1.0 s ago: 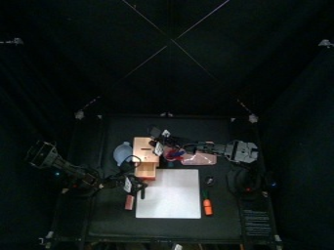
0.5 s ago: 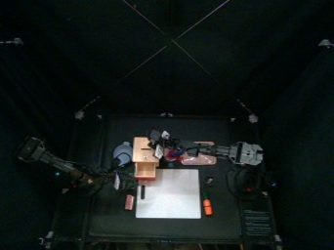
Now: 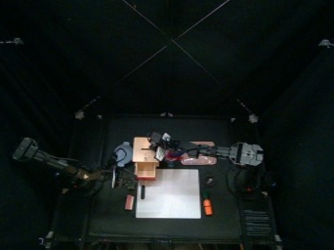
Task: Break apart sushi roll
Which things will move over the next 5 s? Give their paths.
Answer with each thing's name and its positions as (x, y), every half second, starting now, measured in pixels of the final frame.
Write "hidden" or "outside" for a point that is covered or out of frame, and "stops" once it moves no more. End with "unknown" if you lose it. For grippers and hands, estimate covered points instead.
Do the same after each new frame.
robot's left gripper: (133, 177) (134, 177) (134, 173) (130, 168) (127, 172) (130, 180) (128, 183) (129, 184) stops

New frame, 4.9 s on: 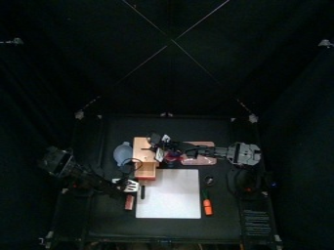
dark green sushi roll piece: hidden hidden hidden (138, 178) (146, 185) (153, 186) (156, 185) (157, 184) (157, 184) (155, 184) (153, 184)
dark green sushi roll piece: hidden hidden hidden (144, 174) (153, 183) (160, 185) (164, 184) (165, 182) stops
robot's left gripper: (131, 182) (123, 179) (126, 175) (135, 180) (142, 184) (150, 186) (154, 184) stops
robot's right gripper: (151, 149) (151, 149) (150, 151) (162, 162) (173, 179) (171, 182) (167, 184) (166, 185) (166, 184) (166, 184) (170, 183)

